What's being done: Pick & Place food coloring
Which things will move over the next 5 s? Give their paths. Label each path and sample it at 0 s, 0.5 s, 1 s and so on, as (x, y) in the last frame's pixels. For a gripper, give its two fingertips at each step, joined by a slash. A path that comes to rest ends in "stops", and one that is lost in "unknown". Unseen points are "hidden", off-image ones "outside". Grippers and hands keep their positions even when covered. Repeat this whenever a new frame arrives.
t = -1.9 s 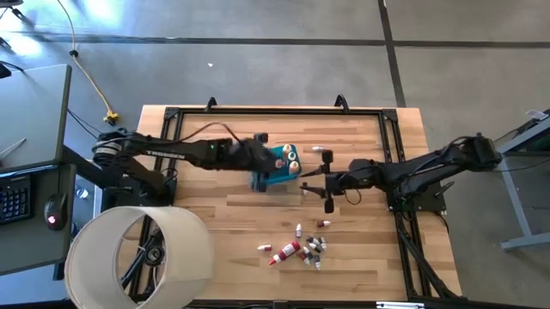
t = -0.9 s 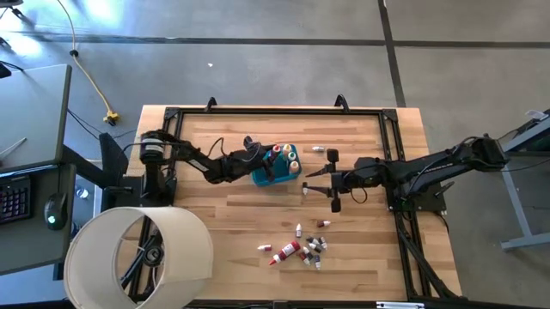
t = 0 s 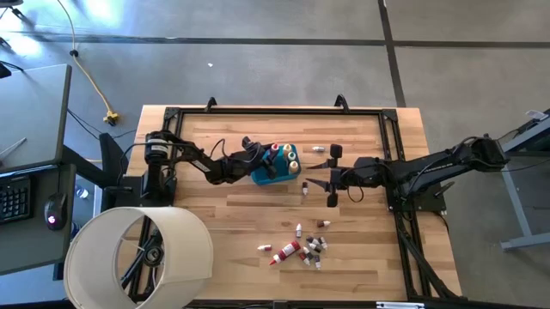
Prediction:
robot's left gripper: (275, 146)/(279, 150) (276, 146)/(280, 150) (275, 145)/(281, 152) (274, 143)/(280, 149) (276, 142)/(280, 145) (285, 141)/(289, 145) (282, 137)/(287, 142) (275, 141)/(280, 148) (266, 142)/(271, 149) (254, 151)/(259, 158) (247, 155)/(252, 162)
robot's right gripper: (306, 178)/(307, 169) (306, 179)/(307, 170) (306, 179)/(307, 170) (306, 179)/(307, 170) (306, 179)/(307, 170) (306, 179)/(307, 170) (306, 179)/(307, 170) (305, 189)/(304, 180) (284, 227)/(281, 221) (281, 249)/(279, 242) (281, 260)/(279, 254)

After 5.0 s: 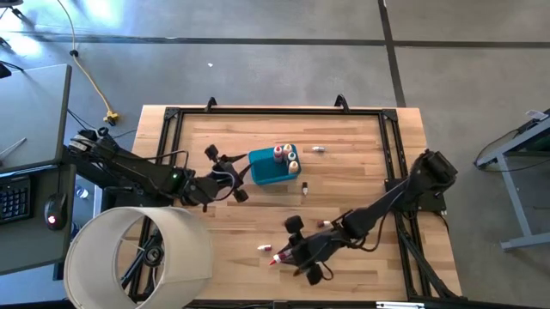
large red bottle with white label: (286, 252) (286, 253) (284, 248) (279, 235) (273, 223) (269, 211) hidden hidden (298, 201) (302, 201) (316, 203)
robot's left gripper: (247, 155)/(252, 162) (249, 153)/(254, 161) (250, 152)/(255, 160) (250, 152)/(255, 160) (250, 152)/(255, 159) (244, 145)/(249, 152) stops
robot's right gripper: (281, 260)/(279, 254) (281, 267)/(275, 254) (285, 259)/(280, 248) (285, 241)/(280, 232) (275, 236)/(269, 227) (264, 232)/(258, 223) (267, 216)/(263, 207) (289, 201)/(288, 190) (307, 197)/(313, 190) (305, 196)/(312, 189) (310, 203)/(318, 197)

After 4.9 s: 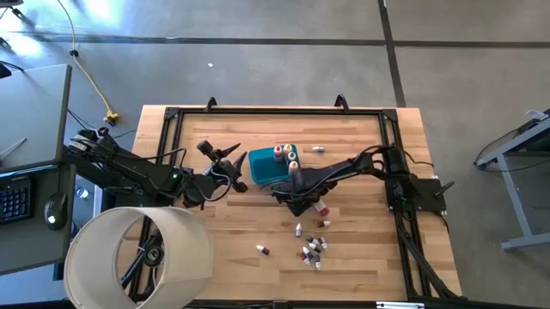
large red bottle with white label: (316, 203) (317, 203) (301, 188) (285, 174) (280, 160) hidden hidden hidden hidden (281, 163) (281, 163)
robot's right gripper: (310, 202)/(317, 196) (308, 201)/(312, 195) (291, 199)/(293, 193) (287, 158)/(290, 152) (286, 161)/(288, 156) (285, 172)/(285, 166) (282, 167)/(282, 161) (284, 165)/(283, 158) (283, 162)/(281, 152) (295, 150)/(295, 139) (320, 153)/(322, 144)

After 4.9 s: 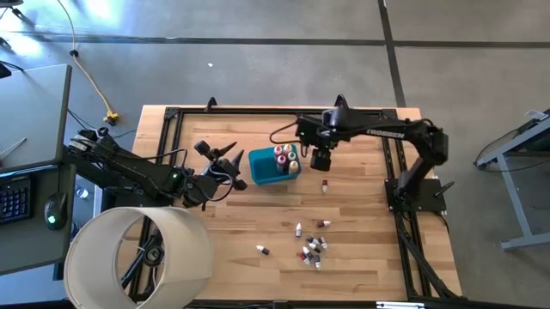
small gray dropper bottle: hidden hidden (318, 149) (318, 149) (317, 149) (302, 155) (277, 167) hidden hidden hidden hidden
large yellow bottle: (293, 167) (293, 167) (293, 167) (293, 167) (293, 167) (293, 167) hidden hidden (274, 174) stops
robot's right gripper: (320, 152)/(322, 142) (318, 153)/(320, 145) (317, 151)/(318, 143) (318, 154)/(320, 146) (317, 154)/(318, 150) (308, 158)/(309, 155) (276, 167)/(277, 164) (265, 167)/(265, 164) (259, 161)/(261, 153) (265, 180)/(265, 170) (263, 167)/(263, 158)

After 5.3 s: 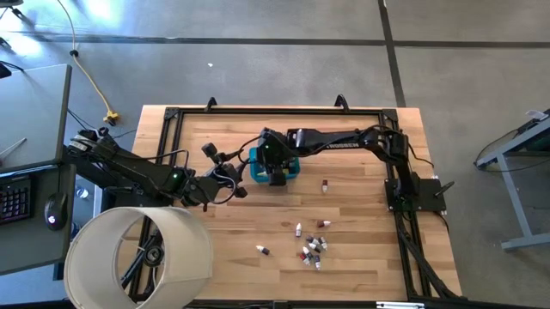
robot's left gripper: (244, 150)/(249, 157) (251, 155)/(255, 162) (260, 152)/(261, 160) (265, 161)/(266, 167) (265, 163)/(266, 169) (262, 163)/(263, 169) (263, 170)/(264, 176) (263, 172)/(264, 178) (264, 173)/(264, 179) (263, 175)/(263, 178) (262, 170)/(262, 172)
robot's right gripper: (264, 170)/(263, 162) (274, 159)/(274, 151) (315, 143)/(318, 138) (323, 157)/(325, 152) (328, 153)/(330, 149) stops

